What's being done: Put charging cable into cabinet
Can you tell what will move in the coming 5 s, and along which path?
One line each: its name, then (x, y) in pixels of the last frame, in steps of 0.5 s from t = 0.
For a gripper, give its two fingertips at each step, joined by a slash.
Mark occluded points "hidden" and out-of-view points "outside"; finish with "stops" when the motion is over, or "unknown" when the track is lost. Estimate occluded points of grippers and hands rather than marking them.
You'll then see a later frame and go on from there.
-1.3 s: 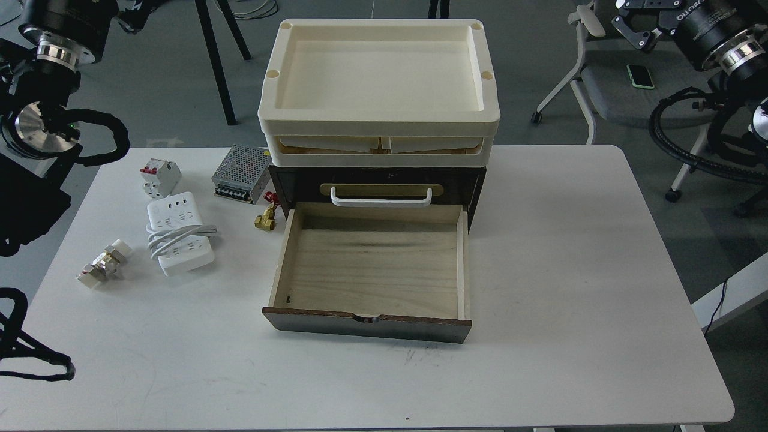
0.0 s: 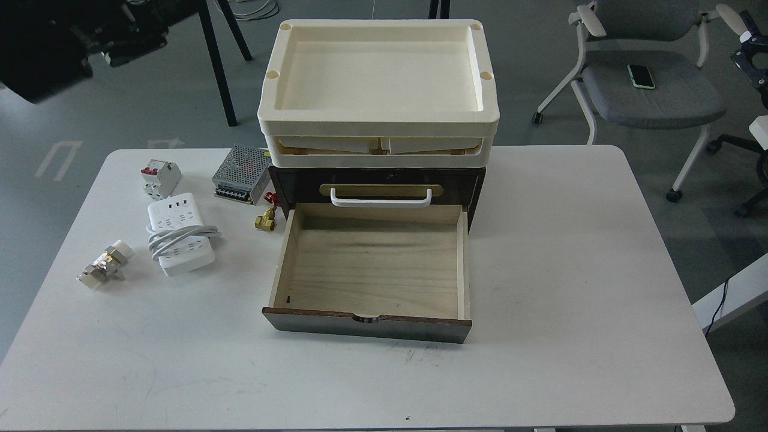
white power strip with coiled cable: (181, 234) (182, 234) (183, 232) (182, 230) (177, 222) (173, 215) (202, 219) (287, 237) (335, 249) (343, 260) (365, 280)
robot's left gripper: outside/(201, 17) (180, 223)/(142, 201) (194, 226)/(159, 206) (191, 226)/(165, 210) (185, 217)/(184, 216) (176, 199)/(176, 199) (178, 200)/(178, 200) (303, 219)/(303, 219) (322, 225)/(322, 225) (330, 238)/(330, 238) (372, 256)/(353, 256)
robot's right gripper: outside/(749, 14) outside/(741, 15) outside/(739, 21) outside/(739, 24) outside/(736, 35) outside/(740, 42) outside/(756, 43) outside/(761, 45) outside/(765, 49) outside/(762, 58) outside/(761, 60)

